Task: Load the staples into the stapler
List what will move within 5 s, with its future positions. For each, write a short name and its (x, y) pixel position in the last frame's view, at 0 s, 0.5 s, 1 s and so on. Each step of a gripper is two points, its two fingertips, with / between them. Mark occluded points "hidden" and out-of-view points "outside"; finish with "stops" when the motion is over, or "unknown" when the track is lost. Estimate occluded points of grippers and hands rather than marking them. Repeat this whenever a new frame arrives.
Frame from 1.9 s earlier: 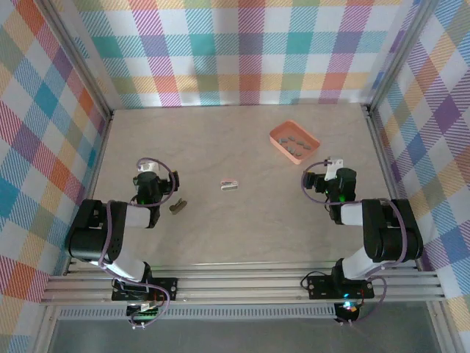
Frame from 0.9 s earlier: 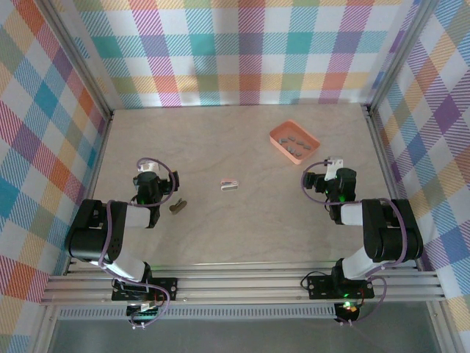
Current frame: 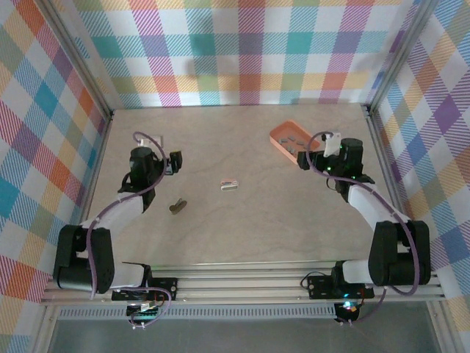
orange staple tray: (295, 142) (295, 142) (295, 142) (295, 142) (295, 142) (295, 147) (288, 162) (281, 173) stops
robot's left gripper: (155, 153)/(177, 153) (171, 157)/(190, 154) (178, 167)/(196, 163) (180, 170)/(197, 166) (181, 173)/(198, 168) (181, 174)/(198, 169) (181, 173)/(198, 168) (180, 174)/(197, 169) (172, 180)/(189, 174) (173, 179)/(189, 173) (176, 178)/(191, 172)
robot's right gripper: (300, 153)/(322, 150) (254, 174)/(265, 156) (235, 186)/(236, 168) (254, 156)/(266, 143) (276, 149)/(293, 146) (277, 159)/(291, 158) (277, 181)/(289, 181) (265, 186)/(279, 184) (238, 187)/(244, 171) (231, 188)/(232, 173) (231, 187)/(231, 180)

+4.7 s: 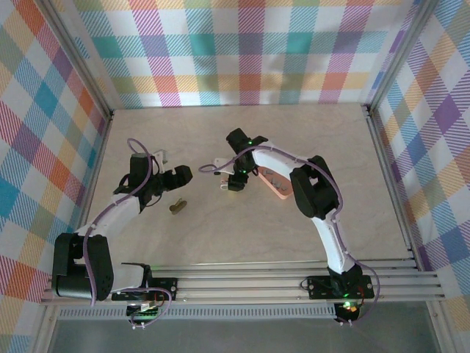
pink stapler: (229, 185) (233, 187) (237, 189) (241, 192) (240, 191) (239, 193) (237, 195) (235, 196) (237, 202) (239, 207) (242, 208)
robot's left gripper: (173, 179)/(189, 173) (182, 177)/(196, 172) (214, 186)/(223, 187) (228, 193)/(235, 196) (235, 191)/(239, 193) (236, 190)/(240, 192) (236, 191)/(237, 191) (231, 194)/(232, 197) (234, 205)/(235, 208) stops
robot's right gripper: (231, 187)/(231, 176) (237, 191)/(238, 184) (245, 198)/(246, 191) (242, 194)/(245, 187) (241, 194)/(243, 187) (240, 194)/(242, 188) (240, 197)/(244, 185) (246, 209)/(249, 191) (240, 215)/(240, 200) (240, 212)/(239, 206) (243, 209)/(242, 204)

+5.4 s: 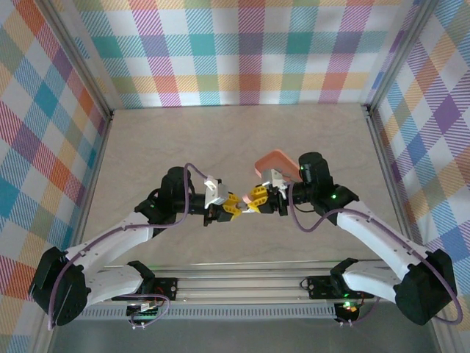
pink stapler: (248, 204) (254, 195) (255, 200) (255, 202) (256, 198) (257, 195) (258, 197) (258, 198) (258, 197) (252, 190) (237, 188)
robot's left gripper: (239, 204)/(240, 210) (238, 208)/(239, 218) (238, 192)/(241, 209) (246, 192)/(247, 202) (246, 200)/(247, 206) (252, 198)/(254, 211) (250, 191)/(253, 211) (261, 190)/(262, 207) (265, 192)/(265, 205) (263, 191)/(265, 196) (233, 184)/(238, 184)
robot's right gripper: (250, 203)/(250, 198) (258, 195)/(258, 190) (257, 202)/(257, 197) (256, 203)/(256, 198) (258, 192)/(258, 188) (258, 188)/(258, 184) (258, 194)/(258, 190) (258, 195)/(258, 191) (258, 195)/(258, 191) (260, 191)/(263, 179) (270, 180)/(279, 174)

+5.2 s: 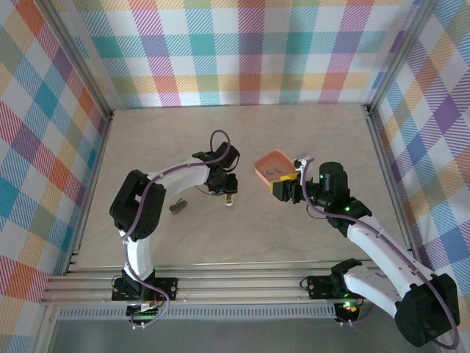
olive stapler: (178, 207) (178, 207) (178, 207) (178, 207) (178, 207) (180, 204) (185, 199) (189, 195) (202, 194) (214, 193) (219, 192)
robot's left gripper: (228, 192)/(233, 192) (228, 188)/(233, 187) (228, 189)/(239, 188) (199, 188)/(217, 185) (167, 206)/(189, 203) (174, 209)/(188, 208) (179, 210)/(188, 209) (186, 199)/(194, 198) (209, 184)/(213, 190) (212, 186)/(215, 194) (214, 188)/(217, 195)
robot's right gripper: (271, 183)/(281, 178) (272, 187)/(281, 182) (271, 187)/(281, 183) (258, 191)/(267, 184) (245, 199)/(253, 189) (245, 200)/(254, 190) (245, 200)/(253, 190) (247, 192)/(258, 185) (247, 188)/(257, 185) (226, 195)/(236, 192) (217, 190)/(224, 188)

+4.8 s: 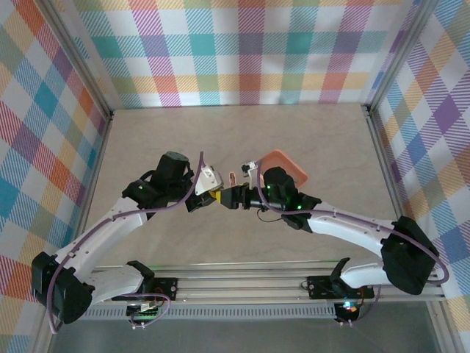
olive stapler: (219, 193) (220, 190) (223, 193) (229, 208) (231, 212) (231, 211) (231, 209) (230, 207) (229, 204) (229, 200) (228, 196)
robot's left gripper: (213, 188)/(216, 195) (215, 187)/(217, 194) (216, 184)/(222, 199) (224, 194)/(225, 211) (230, 203)/(229, 216) (231, 209)/(230, 218) (227, 204)/(226, 208) (223, 197)/(222, 200) (221, 197)/(221, 201) (221, 197)/(221, 201) (220, 181)/(224, 198)
robot's right gripper: (217, 194)/(226, 191) (217, 187)/(220, 186) (226, 193)/(228, 190) (239, 215)/(239, 210) (236, 218)/(236, 212) (235, 217)/(234, 212) (244, 216)/(243, 211) (248, 218)/(250, 205) (237, 215)/(241, 196) (225, 214)/(228, 197) (225, 204)/(227, 199)

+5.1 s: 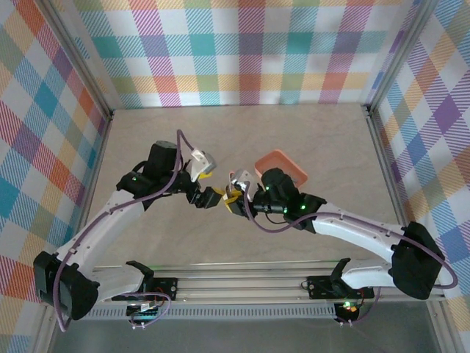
orange staple tray: (281, 174) (281, 174) (281, 174) (281, 174) (281, 174) (281, 174) (281, 174) (281, 174) (284, 177) (287, 183) (289, 191)
olive stapler: (228, 196) (218, 196) hidden hidden hidden hidden (216, 189) stops
robot's left gripper: (212, 175)/(223, 193) (152, 181)/(177, 173) (145, 187)/(169, 176) (146, 188)/(171, 178) (146, 189)/(171, 179) (153, 187)/(177, 177) (167, 192)/(190, 184) stops
robot's right gripper: (226, 202)/(229, 198) (212, 196)/(217, 195) (212, 191)/(217, 191) (215, 188)/(220, 188) (212, 187)/(222, 188) (230, 174)/(243, 173) (265, 180)/(278, 179) (267, 188)/(275, 188) (270, 190)/(274, 190) (271, 195)/(273, 195) (259, 194)/(270, 194)

